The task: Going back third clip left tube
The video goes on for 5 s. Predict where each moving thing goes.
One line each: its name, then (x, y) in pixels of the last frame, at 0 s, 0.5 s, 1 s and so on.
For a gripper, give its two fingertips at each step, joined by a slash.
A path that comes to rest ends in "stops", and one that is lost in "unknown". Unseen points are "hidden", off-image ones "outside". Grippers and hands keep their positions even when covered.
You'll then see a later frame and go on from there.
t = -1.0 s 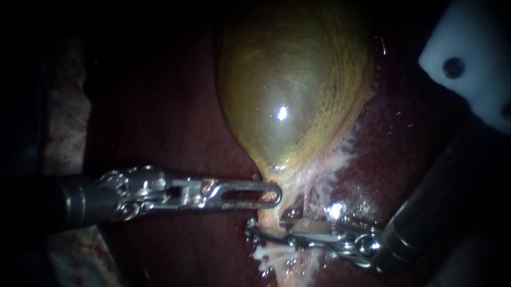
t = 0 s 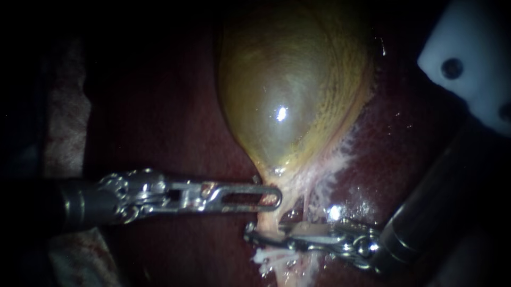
white surgical clip: (269, 233) (269, 236) (272, 234) (264, 232) (257, 230) (259, 230) (263, 230) (266, 229) stops
right gripper: (249, 228)/(245, 237) (257, 231)/(248, 251) (263, 226)/(256, 254) (256, 225)/(247, 254) (248, 223)/(234, 253) (250, 223)/(238, 254) (253, 220)/(240, 254) (256, 216)/(241, 253) (269, 216)/(252, 255) (284, 214)/(270, 254) (301, 212)/(288, 251)

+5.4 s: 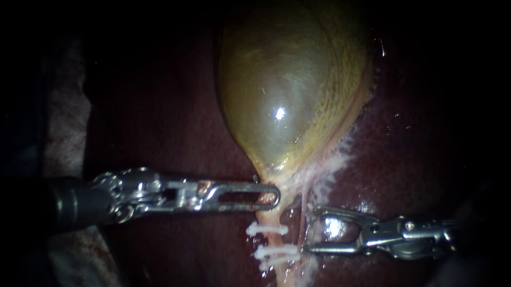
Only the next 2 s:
white surgical clip: (267, 229) (267, 229) (267, 228) (275, 225) (284, 223)
left gripper: (280, 195)/(277, 198) (279, 195)/(276, 198) (279, 195)/(276, 197) (289, 191)/(285, 193) (299, 190)/(295, 193)
right gripper: (314, 210)/(303, 249) (345, 181)/(330, 222) (350, 171)/(335, 214) stops

